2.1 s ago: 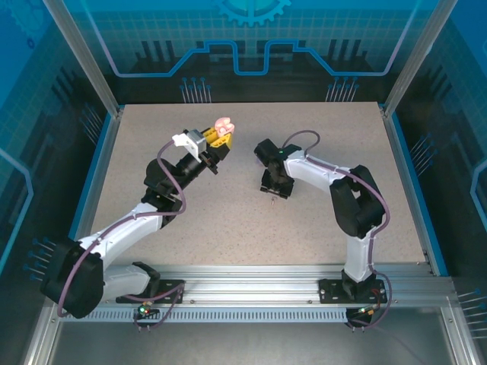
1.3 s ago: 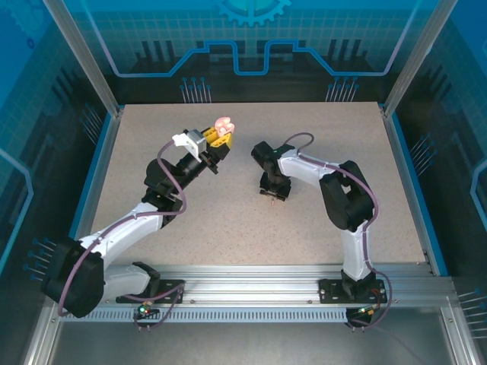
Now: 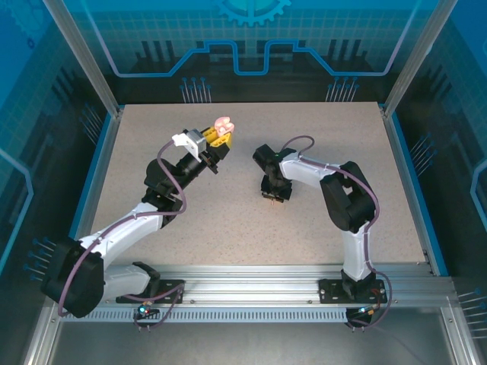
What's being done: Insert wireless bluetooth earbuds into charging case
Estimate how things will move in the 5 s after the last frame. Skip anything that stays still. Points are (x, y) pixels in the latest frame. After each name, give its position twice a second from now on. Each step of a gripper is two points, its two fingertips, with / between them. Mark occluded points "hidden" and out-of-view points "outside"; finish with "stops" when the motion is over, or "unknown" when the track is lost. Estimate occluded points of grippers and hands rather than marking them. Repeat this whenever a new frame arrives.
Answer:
pink round charging case: (224, 127) (224, 127) (225, 125) (226, 122) (230, 126) (232, 127) stops
robot's left gripper: (223, 126)/(228, 130) (223, 126)/(228, 130) (223, 122)/(227, 126) (225, 122)/(229, 126) (230, 125)/(234, 129) (232, 127)/(236, 131) stops
robot's right gripper: (274, 196)/(279, 197) (276, 188)/(281, 190) (274, 150)/(279, 151) (270, 101)/(275, 102) (252, 101)/(257, 101) (239, 114)/(244, 114) (238, 117)/(243, 117) (238, 119)/(242, 119) (241, 114)/(245, 114) (239, 113)/(243, 113) (238, 116)/(242, 117)

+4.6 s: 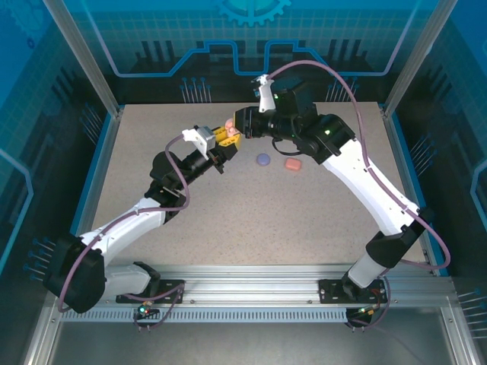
pink round charging case: (234, 128) (234, 128) (234, 128) (234, 128) (238, 130) (247, 135) (253, 139) (255, 141) (257, 142) (257, 143) (252, 141)
pink earbud: hidden hidden hidden hidden (243, 130) (251, 136) (257, 139) hidden hidden hidden hidden
robot's left gripper: (233, 127)/(238, 131) (234, 128)/(238, 132) (234, 128)/(238, 132) (233, 127)/(238, 131) (235, 128)/(239, 132) (249, 137)/(253, 141) (253, 137)/(256, 142) (255, 139)/(258, 144) (256, 140)/(259, 145) (256, 140)/(259, 144) (252, 138)/(255, 142)
robot's right gripper: (238, 114)/(242, 114) (239, 117)/(243, 117) (238, 120)/(245, 120) (245, 109)/(266, 112) (264, 106)/(284, 112) (248, 102)/(267, 106) (250, 117)/(256, 118) (252, 122)/(258, 123) (254, 126)/(259, 126) (261, 132)/(267, 133) (287, 133)/(303, 139)

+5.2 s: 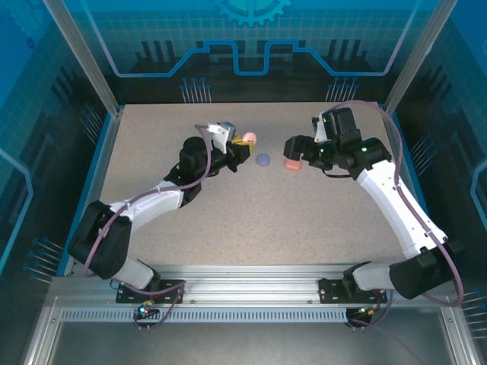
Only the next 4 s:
pink round charging case: (249, 140) (246, 148) (242, 157) (240, 162) stops
robot's left gripper: (247, 138)/(251, 140) (246, 154)/(249, 153) (246, 158)/(249, 156) (237, 161)/(247, 156) (210, 159)/(228, 151) (187, 129)/(211, 124) (163, 148)/(191, 150) (153, 171)/(181, 172) (156, 175)/(182, 175)
robot's right gripper: (290, 147)/(310, 155) (298, 160)/(320, 169) (301, 157)/(323, 167) (303, 156)/(324, 166) (305, 153)/(330, 165) (327, 144)/(355, 156) (338, 159)/(367, 164) (333, 169)/(361, 173) (320, 172)/(346, 171)

